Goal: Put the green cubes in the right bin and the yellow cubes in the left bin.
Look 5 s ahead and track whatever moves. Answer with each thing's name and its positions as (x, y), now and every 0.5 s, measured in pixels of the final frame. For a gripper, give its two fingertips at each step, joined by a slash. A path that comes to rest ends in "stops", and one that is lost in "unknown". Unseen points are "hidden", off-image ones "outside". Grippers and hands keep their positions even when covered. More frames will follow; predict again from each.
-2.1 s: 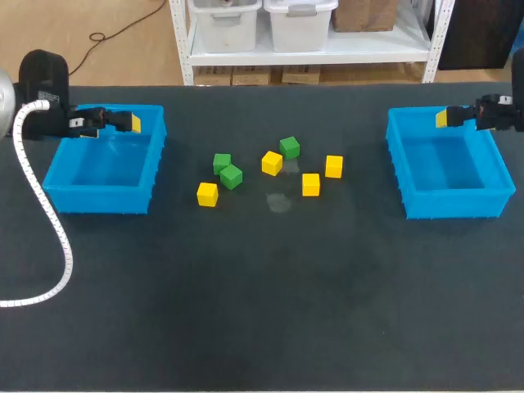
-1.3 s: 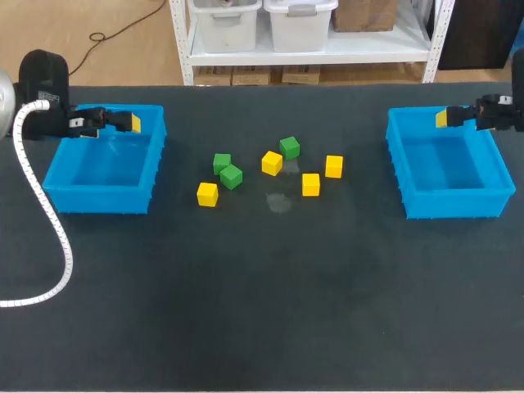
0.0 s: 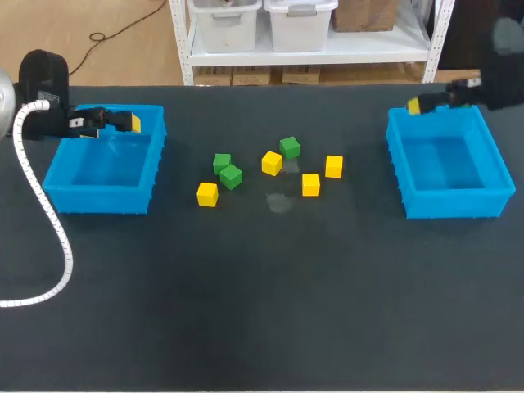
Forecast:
green cube: (290, 147) (290, 147) (290, 147) (290, 147) (290, 147) (290, 147) (290, 147) (291, 147) (294, 147) (325, 107) (394, 88)
robot's right gripper: (411, 109)/(448, 102) (362, 99)/(395, 80) (314, 124)/(331, 91) (297, 138)/(295, 100) (292, 144)/(286, 110) (294, 154)/(287, 123) (296, 160)/(290, 130) (292, 166)/(287, 138) (288, 154)/(287, 143) (304, 103)/(306, 92) (392, 79)/(397, 71)

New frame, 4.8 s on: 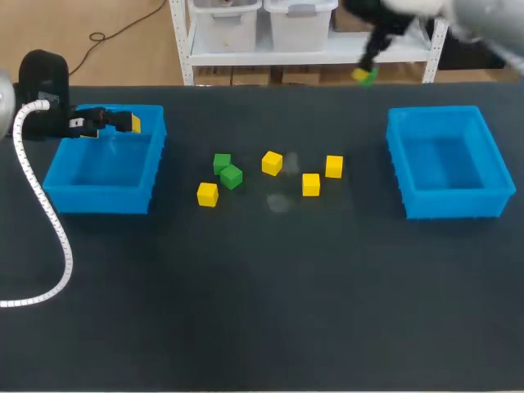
green cube: (368, 75) (433, 109) (421, 143) (414, 163) hidden hidden hidden hidden hidden hidden hidden
green cube: (231, 177) (231, 177) (231, 177) (231, 177) (231, 177) (231, 177) (231, 177) (231, 177) (237, 173) (288, 149) (367, 114)
robot's right gripper: (357, 77)/(361, 67) (423, 109)/(431, 104) (414, 122)/(427, 109) (309, 126)/(331, 99) (250, 148)/(275, 123) (227, 168)/(253, 143) (224, 183)/(249, 157) (219, 185)/(244, 159) (224, 175)/(239, 161) (233, 141)/(242, 133) (335, 94)/(347, 90)

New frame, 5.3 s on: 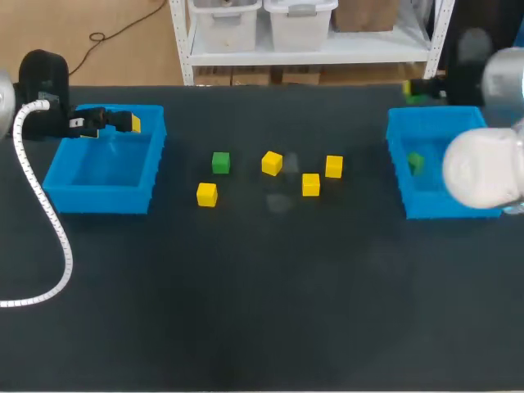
green cube: (415, 93) (442, 113) (425, 151) hidden hidden hidden hidden hidden hidden hidden hidden
green cube: (221, 163) (221, 163) (221, 163) (221, 163) (221, 163) (221, 163) (221, 163) (221, 163) (222, 162) (247, 125) (336, 98)
robot's right gripper: (407, 88)/(420, 86) (436, 101)/(455, 99) (376, 99)/(413, 86) (286, 118)/(314, 92) (243, 144)/(266, 118) (227, 161)/(246, 135) (218, 170)/(235, 144) (213, 176)/(229, 150) (210, 167)/(218, 153) (228, 127)/(236, 117) (330, 71)/(342, 66)

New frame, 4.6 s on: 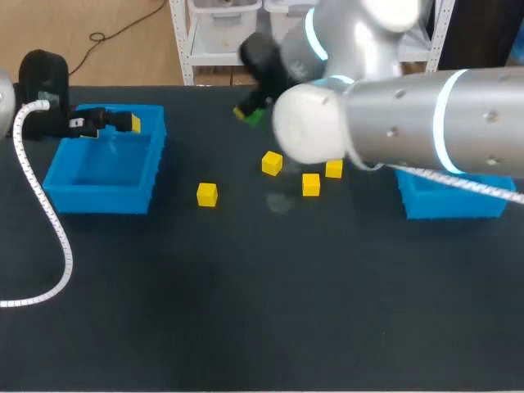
green cube: (253, 115) (356, 93) (439, 88) (450, 101) (451, 126) (451, 162) stops
robot's left gripper: (97, 133)/(136, 128) (97, 133)/(136, 128) (97, 133)/(136, 128) (97, 133)/(136, 128) (97, 133)/(136, 128) (96, 133)/(135, 128) (133, 103)/(172, 112) (188, 128)/(217, 143) (204, 157)/(223, 182) (206, 158)/(212, 189) (205, 165)/(210, 195)
robot's right gripper: (241, 111)/(250, 102) (354, 67)/(366, 63) (431, 83)/(444, 81) (445, 99)/(459, 96) (433, 101)/(456, 96) (424, 107)/(464, 98) stops

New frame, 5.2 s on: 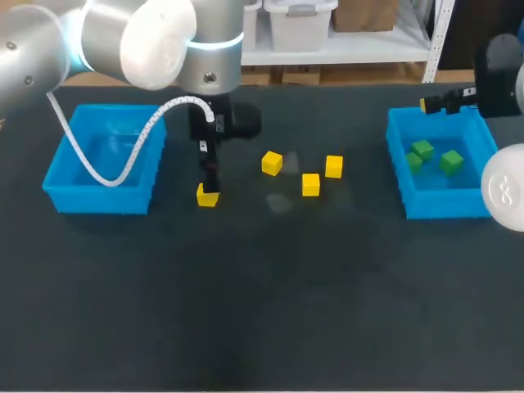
yellow cube: (207, 195) (207, 195) (207, 195) (207, 194) (205, 193) (183, 133) (123, 120) (117, 164) (120, 188) stops
robot's left gripper: (208, 168)/(210, 198) (202, 181)/(206, 212) (201, 181)/(207, 212) (202, 183)/(208, 214) (204, 189)/(208, 201) (182, 131)/(188, 144) (111, 101)/(124, 113) (103, 117)/(128, 136) (186, 92)/(219, 126) (237, 122)/(269, 148) (257, 141)/(288, 166)

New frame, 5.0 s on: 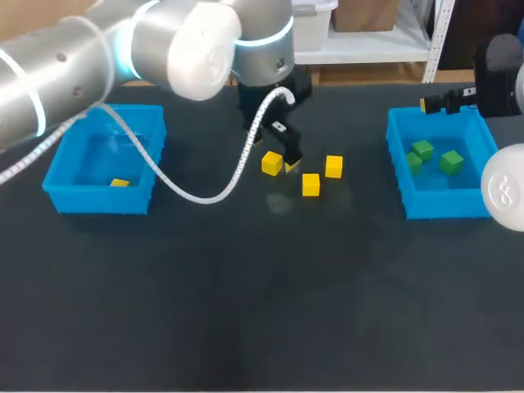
yellow cube: (272, 163) (272, 163) (272, 163) (272, 138) (205, 93) (126, 123) (131, 170) stops
robot's left gripper: (257, 141)/(288, 166) (258, 154)/(288, 180) (261, 163)/(281, 180) (263, 143)/(275, 152) (193, 88)/(208, 97) (104, 126)/(121, 133) (107, 103)/(149, 121) (216, 103)/(253, 129) (281, 134)/(302, 168) (298, 151)/(312, 187) (297, 160)/(312, 195)

